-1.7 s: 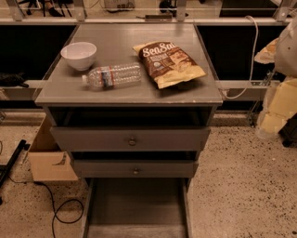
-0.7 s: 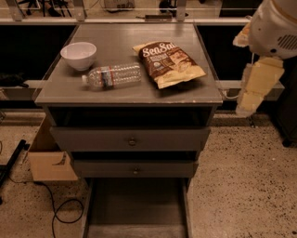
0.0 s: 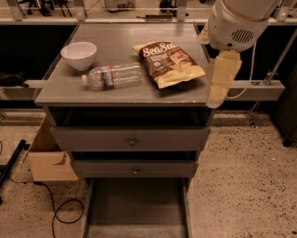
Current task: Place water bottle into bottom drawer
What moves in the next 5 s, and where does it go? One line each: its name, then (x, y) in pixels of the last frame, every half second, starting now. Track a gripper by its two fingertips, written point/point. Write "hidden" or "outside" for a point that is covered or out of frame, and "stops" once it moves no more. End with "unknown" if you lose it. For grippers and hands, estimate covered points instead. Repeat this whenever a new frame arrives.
robot gripper with yellow fingers: (213, 105)/(200, 40) (217, 104)/(202, 39) (214, 96)/(198, 36) (206, 85)/(188, 31) (194, 79)/(175, 27) (192, 78)/(175, 27) (190, 76)/(174, 28) (176, 70)/(160, 25) (173, 71)/(158, 27) (166, 74)/(152, 30) (151, 78)/(135, 36)

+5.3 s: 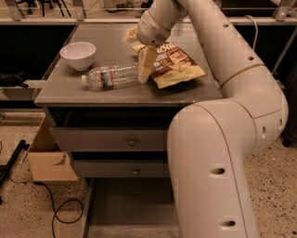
robot gripper with yellow fingers: (142, 81)/(124, 40) (138, 80)/(122, 40) (134, 80)/(119, 39) (132, 80)/(118, 40) (133, 83)/(122, 43) (133, 85)/(122, 46) (127, 86)/(116, 49) (125, 89)/(113, 52) (121, 87)/(113, 59) (118, 84)/(114, 65) (117, 82)/(114, 66)

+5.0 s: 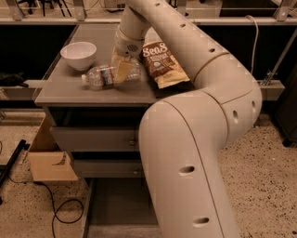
clear plastic water bottle: (112, 74) (115, 74) (130, 73) (145, 70) (154, 62) (162, 64) (168, 87) (165, 101) (162, 106) (156, 118) (145, 143)
brown sea salt chip bag: (169, 64) (169, 64) (172, 63) (176, 61) stops
robot gripper with yellow fingers: (117, 82)/(114, 66) (120, 82)/(116, 66) (134, 82)/(130, 65) (149, 79)/(144, 62) (159, 72)/(153, 53) (167, 74)/(161, 55) (173, 98)/(166, 78) (170, 113)/(164, 92) (166, 118)/(161, 96) (160, 129)/(155, 108) (150, 155)/(144, 133)

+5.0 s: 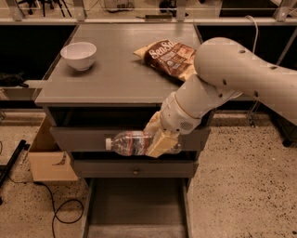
clear plastic water bottle: (145, 143) (146, 147) (148, 157) (144, 172) (139, 181) (139, 173) (139, 175) (142, 180) (142, 178) (142, 178) (141, 191)
robot gripper with yellow fingers: (150, 155)/(144, 133) (151, 159)/(145, 137) (153, 170)/(148, 147) (149, 185)/(144, 162) (143, 194)/(138, 172) (142, 184)/(139, 164) (142, 185)/(139, 166) (145, 191)/(142, 171) (144, 188)/(142, 170) (145, 188)/(142, 170) (143, 201)/(141, 182)

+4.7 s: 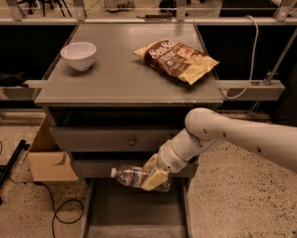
clear plastic water bottle: (142, 178) (140, 197) (137, 213) (135, 224) (133, 226) (133, 226) (133, 226) (136, 225) (137, 224) stops
robot gripper with yellow fingers: (145, 188)/(142, 170) (142, 208)/(141, 189) (139, 224)/(138, 205) (137, 234)/(136, 215) (135, 236)/(135, 218) (135, 236)/(135, 218) (134, 236)/(135, 218) (137, 235)/(137, 216) (138, 234)/(139, 216) stops

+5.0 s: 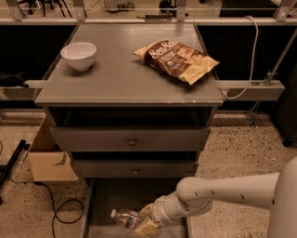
clear plastic water bottle: (136, 222) (134, 218) (133, 218) (133, 220) (133, 221) (132, 224) (132, 221) (134, 212) (135, 208) (133, 209) (131, 209)
robot gripper with yellow fingers: (137, 232)/(139, 214) (135, 227)/(137, 210) (134, 226)/(136, 210) (133, 228)/(136, 212) (133, 230)/(136, 214) (132, 233)/(135, 217) (132, 230)/(135, 215) (134, 220)/(137, 206) (134, 216)/(138, 202) (132, 217)/(136, 204) (130, 216)/(133, 204)

